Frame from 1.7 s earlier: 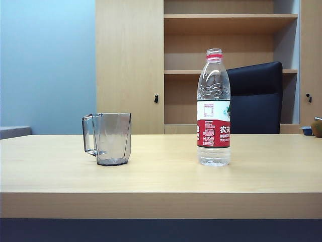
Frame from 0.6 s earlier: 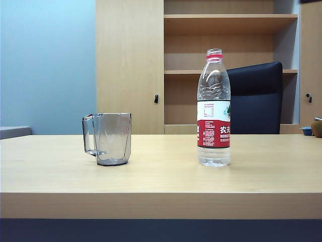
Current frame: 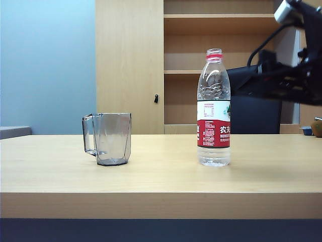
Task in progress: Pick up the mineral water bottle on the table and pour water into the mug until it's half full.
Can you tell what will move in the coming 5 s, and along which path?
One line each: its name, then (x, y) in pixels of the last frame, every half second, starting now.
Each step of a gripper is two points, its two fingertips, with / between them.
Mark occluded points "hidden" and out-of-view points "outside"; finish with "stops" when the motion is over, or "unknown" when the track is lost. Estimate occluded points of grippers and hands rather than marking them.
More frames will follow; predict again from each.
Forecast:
clear water bottle with red label: (214, 109) (210, 109) (203, 109) (199, 107) (186, 100) (175, 98) (177, 102) (181, 101) (178, 101) (178, 99) (180, 96)
robot's right gripper: (243, 87)/(270, 91) (216, 121)/(250, 123) (186, 117)/(215, 119) (185, 123)/(204, 125) (173, 108)/(188, 104) (177, 110)/(186, 98) (190, 122)/(193, 107) (193, 118)/(194, 102) (188, 113)/(187, 96) (190, 116)/(188, 100) (195, 108)/(191, 92)

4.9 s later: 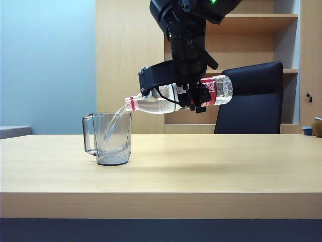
clear water bottle with red label: (180, 96) (182, 94) (177, 90) (174, 96) (177, 106) (189, 107) (193, 108) stops
robot's right gripper: (194, 109)/(190, 93) (196, 106)/(192, 90) (188, 103)/(186, 86) (184, 110)/(188, 94) (173, 126)/(190, 120) (180, 113)/(199, 114) (176, 120)/(202, 121) (175, 114)/(209, 115) (183, 108)/(221, 108) (173, 81)/(213, 84) (166, 31)/(166, 31)

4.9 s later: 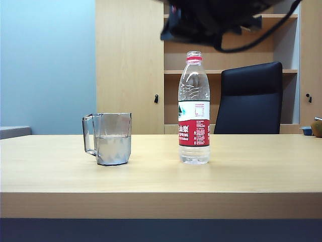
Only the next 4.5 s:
robot's right gripper: (166, 37)/(167, 37) (167, 18)/(168, 19) (181, 5)/(182, 5) outside outside outside outside outside outside outside

